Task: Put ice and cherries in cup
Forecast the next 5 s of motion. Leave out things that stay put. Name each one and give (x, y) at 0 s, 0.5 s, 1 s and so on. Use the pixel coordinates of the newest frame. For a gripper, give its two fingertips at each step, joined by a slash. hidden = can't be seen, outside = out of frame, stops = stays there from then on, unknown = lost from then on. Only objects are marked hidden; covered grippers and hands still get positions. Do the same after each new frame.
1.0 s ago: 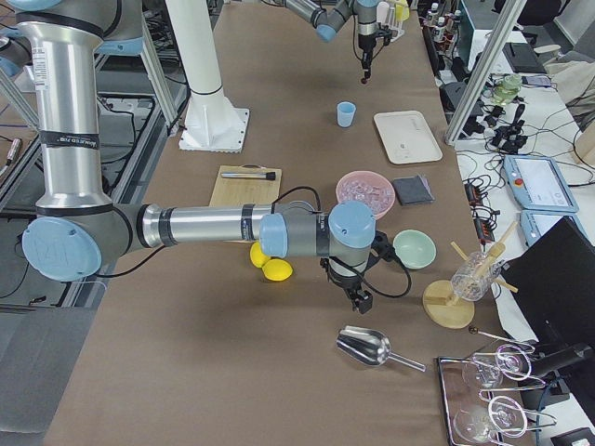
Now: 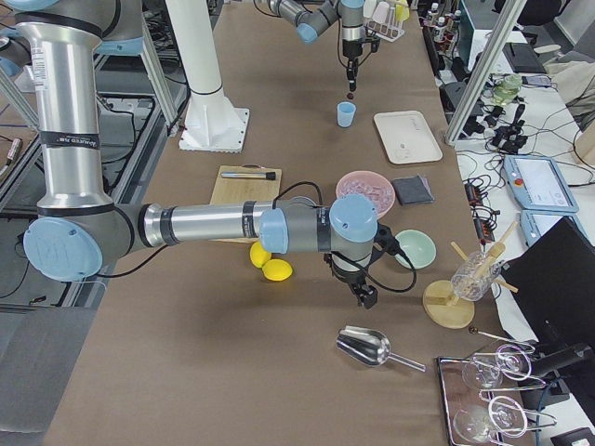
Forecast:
dark cherry: (351, 96) (349, 101) (347, 106) stops
robot's left gripper: (352, 86)/(351, 88) (348, 92)/(348, 94) (350, 85)/(347, 94) (370, 40)/(366, 51) outside outside outside stops
robot's right gripper: (337, 275)/(361, 302) (338, 275)/(361, 302) (338, 275)/(361, 302) (340, 274)/(364, 300) (339, 269)/(364, 295) (341, 266)/(366, 291) (350, 265)/(372, 293) (348, 272)/(368, 301) (350, 270)/(370, 299) (346, 270)/(366, 299) (339, 276)/(357, 306)

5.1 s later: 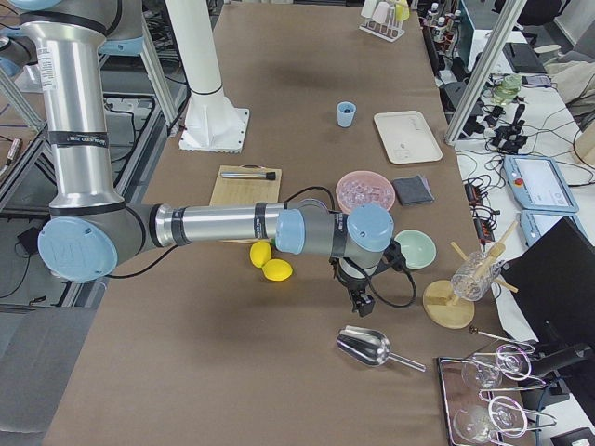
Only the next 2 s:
robot's right gripper: (338, 278)/(355, 309) (337, 285)/(355, 315) (336, 291)/(353, 322) stops

